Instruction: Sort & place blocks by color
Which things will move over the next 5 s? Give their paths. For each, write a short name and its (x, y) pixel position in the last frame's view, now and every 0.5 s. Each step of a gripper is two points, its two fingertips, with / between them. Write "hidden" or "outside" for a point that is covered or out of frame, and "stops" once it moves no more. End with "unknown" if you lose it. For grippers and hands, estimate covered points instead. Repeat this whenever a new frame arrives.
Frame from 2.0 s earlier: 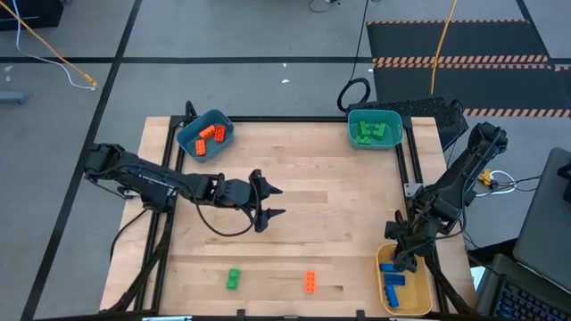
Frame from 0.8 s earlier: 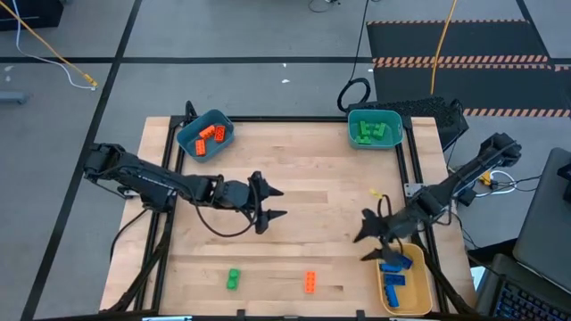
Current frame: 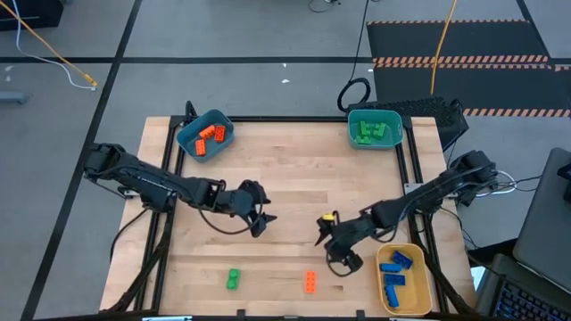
orange block: (310, 282) (310, 282) (309, 282) (308, 282) (302, 277) (291, 246) (283, 218) (286, 208) (289, 202) (291, 197) (290, 197)
robot's left gripper: (272, 201)/(277, 216) (264, 210)/(271, 225) (261, 219)/(267, 233) (259, 217)/(267, 231) (258, 216)/(265, 231) (263, 213)/(268, 230) (269, 205)/(273, 224) (280, 205)/(283, 223) (283, 189)/(286, 207) stops
robot's right gripper: (326, 261)/(315, 245) (320, 279)/(306, 266) (314, 287)/(301, 274) (311, 283)/(302, 273) (309, 276)/(304, 269) (297, 231)/(295, 223) (287, 221)/(288, 212) (291, 211)/(291, 202) (292, 200)/(293, 191) stops

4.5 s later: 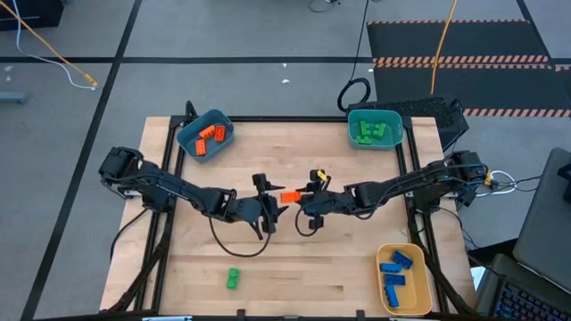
orange block: (291, 197) (290, 197) (290, 197) (288, 196) (284, 185) (284, 154) stops
robot's left gripper: (286, 188)/(289, 206) (285, 188)/(288, 206) (285, 188)/(288, 205) (286, 193)/(288, 201) (281, 180)/(284, 187) (282, 169)/(284, 173) (273, 138)/(279, 148) (277, 146)/(282, 156) (279, 148)/(283, 158) stops
robot's right gripper: (295, 198)/(296, 190) (295, 198)/(295, 189) (294, 197)/(295, 189) (293, 198)/(293, 189) (296, 192)/(298, 176) (309, 177)/(314, 161) (317, 171)/(324, 154) (329, 168)/(336, 151) (337, 164)/(345, 148) stops

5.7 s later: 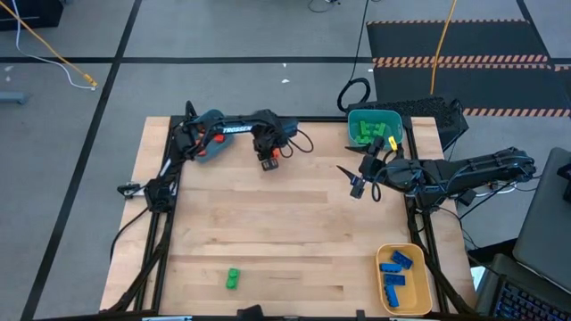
orange block: (272, 152) (248, 119) (213, 137) (208, 143) hidden (211, 144) stops
robot's left gripper: (261, 154)/(263, 158) (239, 125)/(241, 129) (198, 130)/(202, 134) (193, 132)/(205, 145) (216, 149)/(226, 160) (218, 207)/(227, 218) (218, 260)/(229, 269) (213, 274)/(224, 283) (214, 276)/(225, 284) (216, 283)/(227, 290) (223, 278)/(234, 285)

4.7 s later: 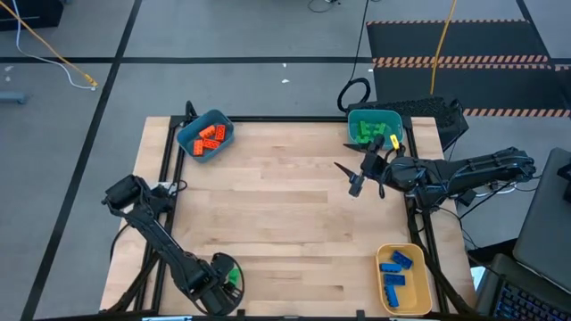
green block: (233, 279) (234, 278) (234, 277) (233, 276) (235, 268) (259, 235) (294, 197) (300, 198) (302, 199) (302, 202) (313, 183)
robot's left gripper: (218, 283)/(228, 291) (225, 276)/(236, 283) (223, 273)/(234, 279) (221, 274)/(233, 279) (221, 272)/(230, 277) (250, 236)/(255, 242) (297, 194)/(299, 202) (303, 198)/(305, 206) (305, 198)/(306, 206) (305, 197)/(306, 207) (299, 189)/(303, 208)
robot's right gripper: (336, 162)/(344, 145) (336, 161)/(344, 145) (335, 161)/(344, 145) (335, 161)/(344, 145) (335, 161)/(344, 145) (335, 162)/(344, 145) (322, 179)/(326, 161) (309, 202)/(307, 183) (300, 208)/(298, 189) (300, 206)/(298, 197) (303, 197)/(302, 189)

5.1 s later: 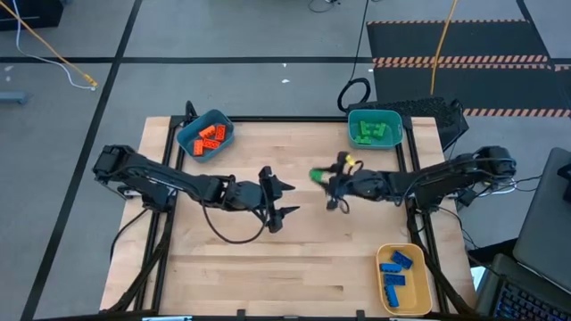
green block: (318, 176) (356, 123) (364, 129) (369, 134) stops
robot's left gripper: (296, 189)/(300, 208) (295, 193)/(298, 208) (297, 182)/(300, 198) (295, 182)/(297, 198) (295, 180)/(298, 195) (294, 170)/(298, 185) (303, 178)/(305, 193) (298, 175)/(300, 189) (283, 165)/(285, 178) (252, 171)/(252, 173) (238, 186)/(238, 186)
robot's right gripper: (310, 180)/(311, 172) (349, 124)/(354, 118) (377, 121)/(383, 117) (375, 124)/(389, 116) (338, 151)/(345, 140) (321, 189)/(324, 171) (325, 192)/(329, 174) (328, 195)/(330, 180) (328, 195)/(330, 180) (342, 183)/(342, 180) (357, 181)/(357, 181)

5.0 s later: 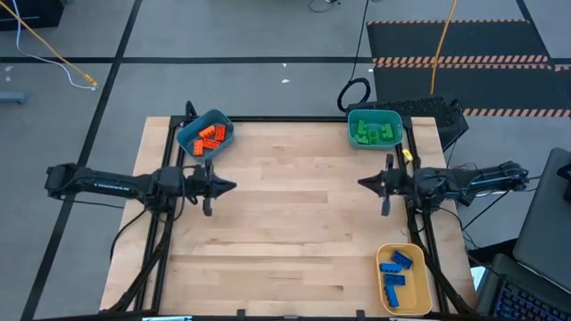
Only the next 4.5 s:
robot's left gripper: (238, 186)/(238, 186) (231, 186)/(231, 186) (228, 187)/(228, 187) stops
robot's right gripper: (357, 181)/(357, 181) (363, 188)/(363, 188) (358, 196)/(358, 196) stops

